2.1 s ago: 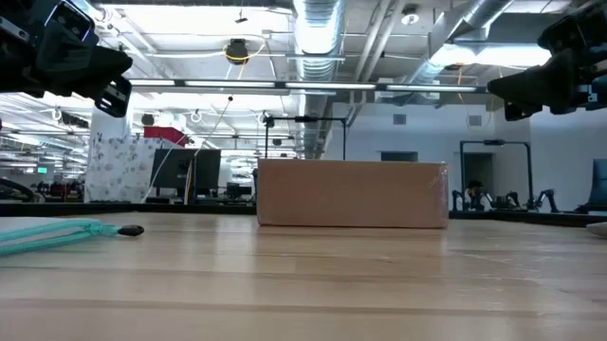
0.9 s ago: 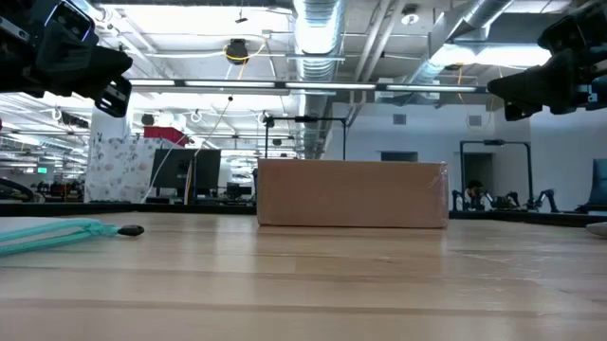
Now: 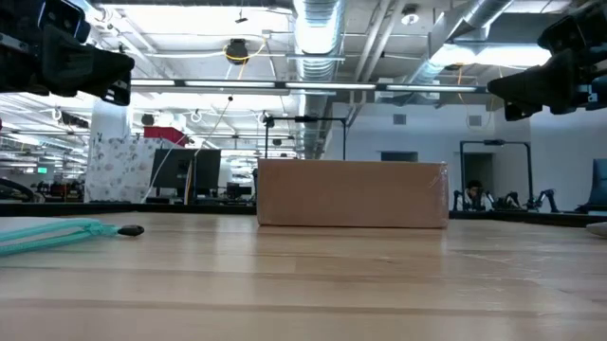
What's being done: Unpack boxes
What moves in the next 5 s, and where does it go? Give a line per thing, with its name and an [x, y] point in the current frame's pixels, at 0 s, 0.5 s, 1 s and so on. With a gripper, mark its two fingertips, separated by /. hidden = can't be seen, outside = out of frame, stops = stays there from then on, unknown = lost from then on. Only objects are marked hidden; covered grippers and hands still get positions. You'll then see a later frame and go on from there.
gray utility knife: [600, 229] [600, 229] [600, 229] [600, 229] [600, 229] [600, 229] [600, 229] [600, 229] [592, 230] [575, 230] [569, 214]
robot's left gripper: [129, 66]/[128, 65] [134, 59]/[132, 57] [138, 57]/[137, 55] [144, 59]/[143, 57] stops
robot's right gripper: [490, 88]/[490, 88] [490, 88]/[490, 88] [486, 45]/[486, 45] [499, 29]/[499, 29] outside outside outside outside outside [605, 259]/outside outside

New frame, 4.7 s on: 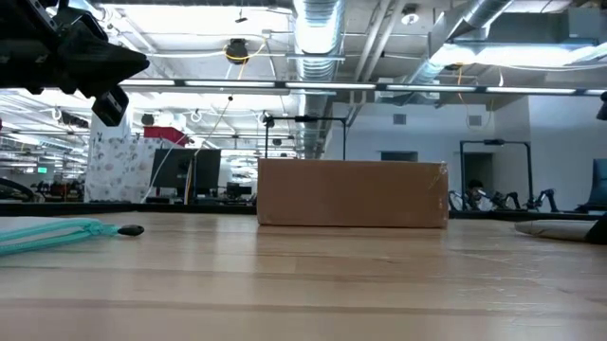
taped brown cardboard box: [352, 193] [352, 193] [352, 193] [352, 193] [352, 193] [286, 191] [277, 191] [268, 191] [250, 191] [230, 190] [220, 190]
gray utility knife: [571, 230] [568, 204] [529, 152] [490, 99] [479, 110] [475, 131] [444, 142] [413, 153] [395, 155] [381, 158] [373, 160]
robot's left gripper: [147, 61]/[146, 59] [147, 59]/[146, 58] [150, 42]/[149, 40] [226, 56]/[226, 55] [303, 142]/[303, 141] [247, 159]/[246, 159] [259, 97]/[259, 96] [269, 118]/[269, 118] [292, 146]/[292, 146] [294, 150]/[294, 150] [289, 128]/[288, 128]
robot's right gripper: [605, 258]/outside [595, 203]/[605, 200] [516, 109]/[522, 113] [481, 102]/[488, 103] [472, 116]/[476, 114] [467, 135]/[468, 133] [418, 156]/[419, 154] [402, 161]/[403, 158] [388, 162]/[389, 160] [376, 161]/[375, 159] [369, 163]/[368, 161]

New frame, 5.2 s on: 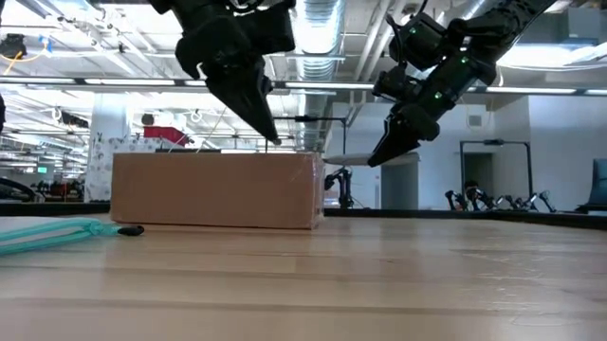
taped brown cardboard box: [216, 189] [216, 189] [226, 190] [235, 190] [245, 190] [245, 190] [245, 190] [251, 185] [266, 184] [281, 184] [299, 184]
gray utility knife: [372, 159] [372, 159] [381, 152] [391, 144] [400, 136] [358, 113] [329, 146] [343, 145] [380, 151] [417, 156] [454, 156]
robot's left gripper: [275, 137]/[274, 137] [279, 153]/[275, 151] [293, 170]/[292, 171] [304, 163]/[305, 164] [303, 143]/[304, 142] [239, 113]/[241, 115] [253, 152]/[256, 153] [229, 172]/[231, 173] [206, 170]/[208, 169] [196, 168]/[198, 168] [220, 158]/[223, 151]
robot's right gripper: [370, 164]/[370, 163] [370, 164]/[370, 162] [375, 168]/[374, 166] [389, 158]/[385, 158] [402, 135]/[397, 137] [352, 117]/[351, 122] [322, 148]/[324, 154] [343, 149]/[344, 153] [421, 127]/[418, 131] [468, 160]/[466, 162] [428, 166]/[429, 166]

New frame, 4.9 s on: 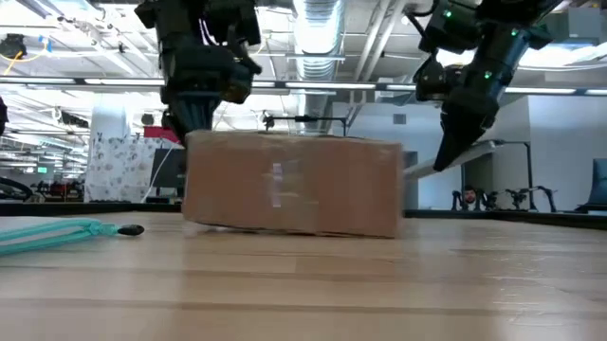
taped brown cardboard box: [293, 184] [323, 183] [354, 183] [372, 183] [372, 183] [371, 183] [356, 183] [325, 184] [298, 184] [295, 184] [293, 183]
gray utility knife: [446, 161] [488, 137] [530, 112] [556, 108] [553, 121] [548, 125] [537, 130] [503, 137] [465, 142] [457, 143] [456, 145]
robot's left gripper: [204, 162]/[207, 157] [287, 146]/[290, 137] [329, 132]/[333, 125] [329, 133]/[332, 126] [327, 135]/[330, 128] [320, 142]/[323, 136] [318, 144]/[321, 138] [318, 127]/[314, 123] [315, 112]/[304, 109] [327, 155]/[322, 154] [336, 148]/[332, 145]
robot's right gripper: [435, 169]/[436, 168] [420, 146]/[423, 146] [529, 88]/[530, 98] [582, 104]/[580, 113] [572, 117]/[570, 125] [560, 122]/[559, 128] [545, 130]/[545, 137] [478, 145]/[482, 147] [445, 147]/[449, 149] [443, 148]/[446, 151] [449, 146]/[450, 151]

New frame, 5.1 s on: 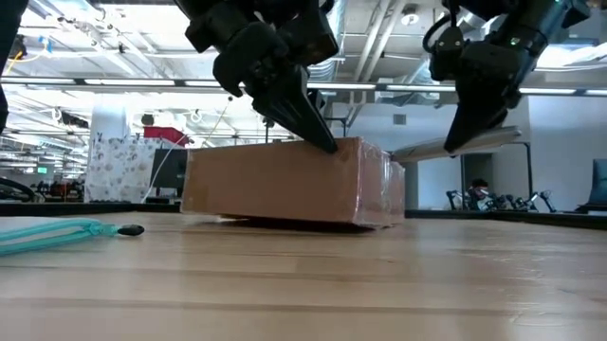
taped brown cardboard box: [293, 183] [322, 186] [312, 185] [296, 184] [300, 190] [300, 185] [303, 179] [306, 174] [306, 174] [297, 174] [277, 174]
gray utility knife: [456, 145] [474, 142] [476, 138] [471, 135] [462, 137] [464, 136] [472, 131] [467, 126] [408, 128] [360, 131] [343, 131]
robot's left gripper: [336, 147]/[332, 145] [344, 142]/[342, 140] [352, 135]/[350, 133] [295, 120]/[288, 116] [327, 145]/[324, 148] [339, 139]/[337, 142] [342, 150]/[342, 152] [304, 104]/[303, 103] [260, 75]/[260, 70] [226, 74]/[226, 69] [228, 76]/[226, 71]
robot's right gripper: [452, 147]/[452, 152] [475, 149]/[474, 150] [466, 130]/[462, 136] [465, 140]/[462, 144] [458, 140]/[456, 143] [462, 140]/[458, 143] [471, 141]/[462, 148] [476, 129]/[470, 135] [368, 118]/[367, 125] [322, 143]/[327, 156] [298, 158]/[304, 165]

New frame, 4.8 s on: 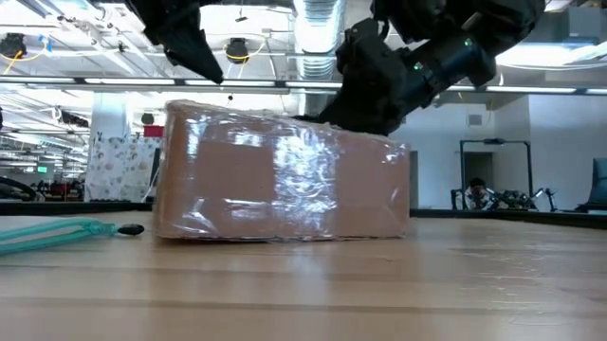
taped brown cardboard box: [279, 174] [273, 173] [273, 173] [284, 175] [295, 177] [298, 179] [302, 181] [303, 183] [303, 183] [303, 183] [294, 183]
gray utility knife: [341, 133] [346, 129] [388, 106] [441, 86] [493, 65] [495, 87] [498, 109] [498, 122] [495, 121] [490, 124] [476, 129]
robot's left gripper: [223, 80]/[222, 75] [224, 77]/[219, 74] [135, 103]/[115, 90] [298, 124]/[293, 110] [229, 78]/[216, 62] [303, 156]/[301, 152] [327, 146]/[329, 142] [327, 146]/[329, 142] [328, 146]/[330, 141] [328, 146]/[329, 141] [333, 143]/[335, 138]
robot's right gripper: [305, 150]/[312, 162] [313, 131]/[317, 137] [385, 106]/[385, 112] [448, 92]/[446, 99] [500, 62]/[492, 76] [512, 82]/[503, 94] [491, 115]/[490, 120] [486, 128]/[486, 134] [485, 125]/[485, 131] [481, 121]/[481, 127] [457, 134]/[458, 139]

